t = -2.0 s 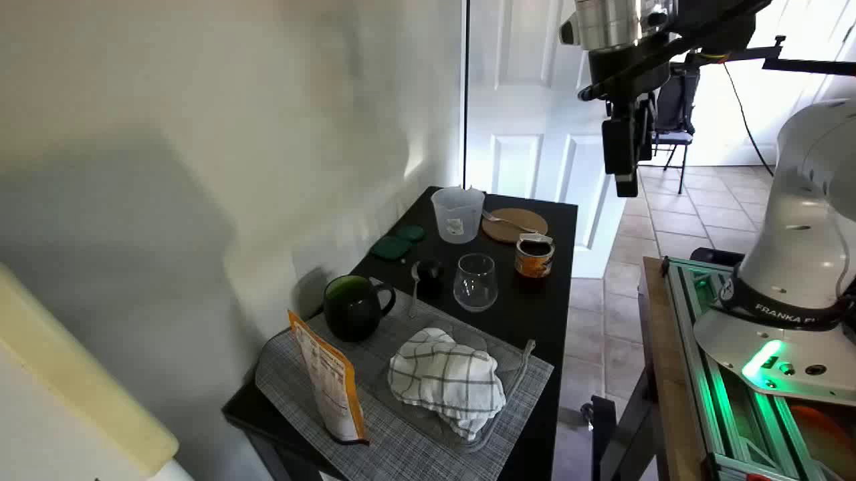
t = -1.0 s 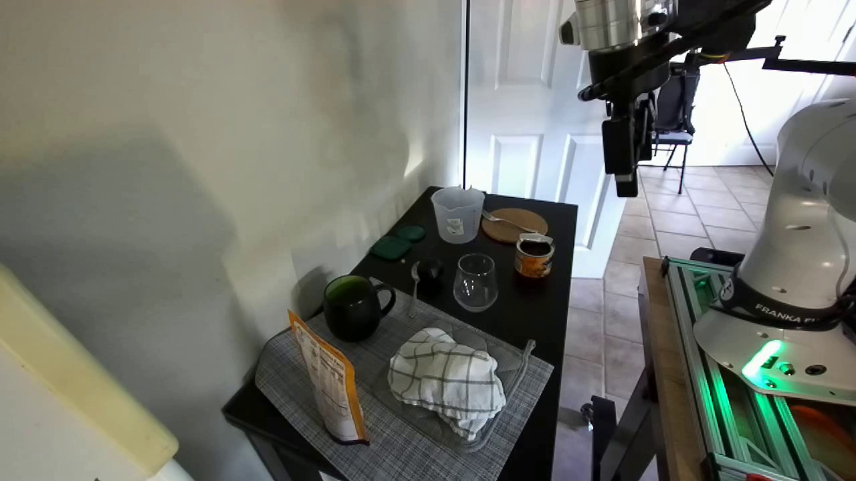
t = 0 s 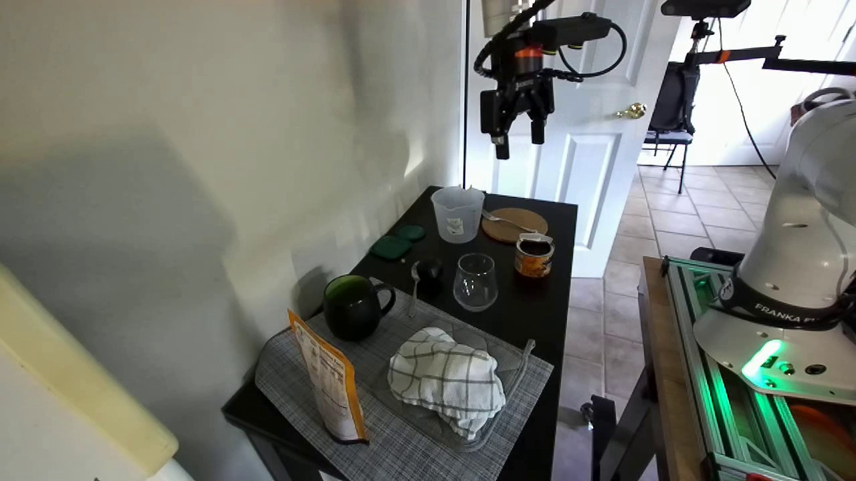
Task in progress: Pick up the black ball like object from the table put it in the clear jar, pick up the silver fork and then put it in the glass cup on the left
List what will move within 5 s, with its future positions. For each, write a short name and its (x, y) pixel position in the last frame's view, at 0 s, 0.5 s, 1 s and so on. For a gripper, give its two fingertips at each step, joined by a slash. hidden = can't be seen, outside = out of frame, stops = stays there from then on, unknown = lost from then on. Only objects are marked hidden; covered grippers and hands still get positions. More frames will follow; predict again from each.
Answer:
black ball: (429, 271) (429, 271) (429, 271) (429, 271) (429, 271) (429, 271) (429, 265) (435, 217) (452, 159) (460, 154) hidden
gripper: (537, 144)/(505, 159) (516, 163)/(481, 175) (481, 174)/(445, 179) (459, 231)/(425, 237) (447, 256)/(414, 264) (438, 267)/(411, 274) (435, 271)/(419, 276) (439, 221)/(422, 223) (459, 161)/(442, 157) (468, 159)/(452, 153) (467, 163)/(451, 158)

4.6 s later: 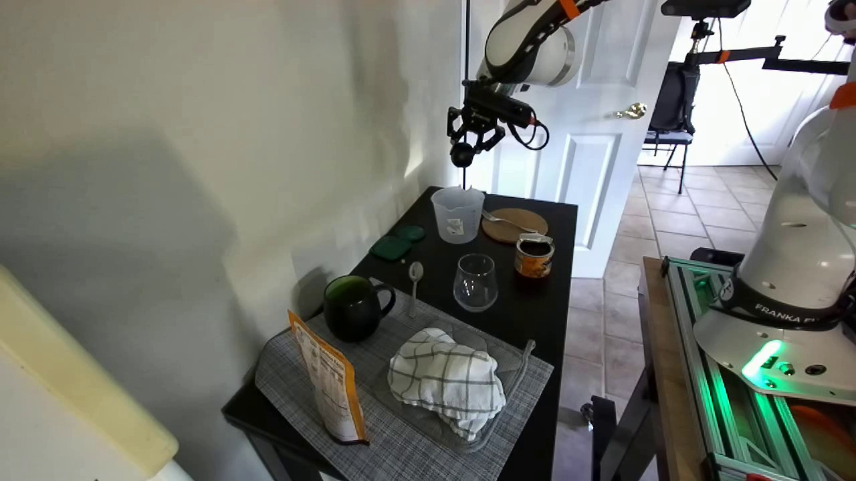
gripper: (468, 160)/(452, 154) (466, 165)/(450, 159) (472, 167)/(442, 157) (491, 182)/(454, 177) (527, 192)/(488, 200) (535, 188)/(500, 198) (548, 178)/(523, 187) (545, 177)/(523, 187) (533, 184)/(511, 194) (533, 184)/(513, 197) (529, 195)/(512, 208)

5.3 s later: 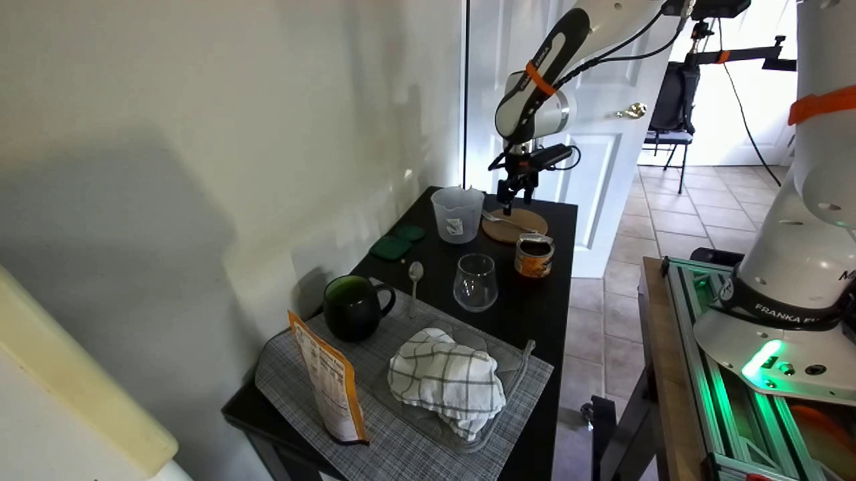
silver fork: (510, 223) (510, 223) (510, 223) (510, 223) (511, 222) (515, 209) (504, 189) (493, 194) (489, 210) (483, 221) (467, 219)
gripper: (526, 204)/(508, 215) (523, 205)/(505, 216) (510, 213)/(496, 222) (504, 219)/(498, 223) (505, 220)/(503, 221) (515, 210)/(514, 211) (505, 190)/(504, 191) (487, 186)/(487, 187) (499, 217)/(499, 219) (483, 221)/(484, 223) (463, 218)/(464, 220)

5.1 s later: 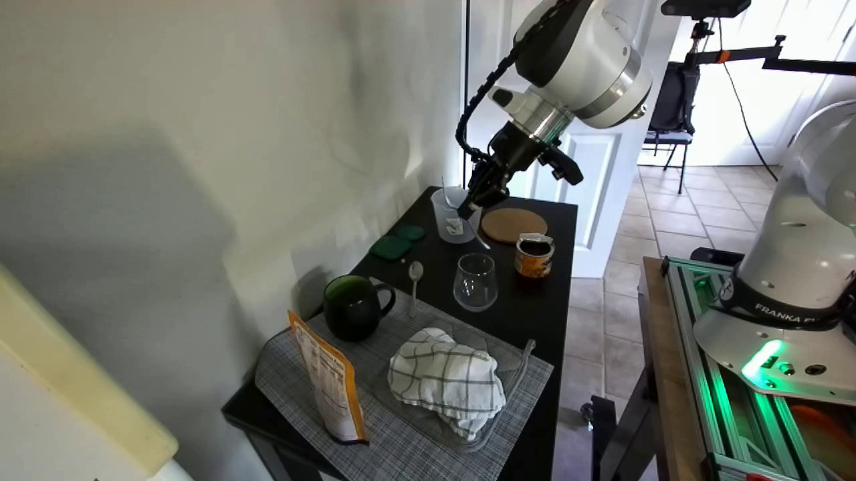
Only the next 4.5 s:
silver fork: (464, 218) (462, 220) (467, 238) (472, 252) (474, 263) (474, 270) (465, 269) stops
gripper: (461, 217)/(462, 219) (458, 217)/(459, 219) (461, 235)/(462, 237) (467, 252)/(468, 254) (470, 261)/(471, 263) (468, 265)/(469, 267) (467, 264)/(471, 275) (471, 255)/(477, 269) (471, 254)/(471, 255) (469, 242)/(469, 243)

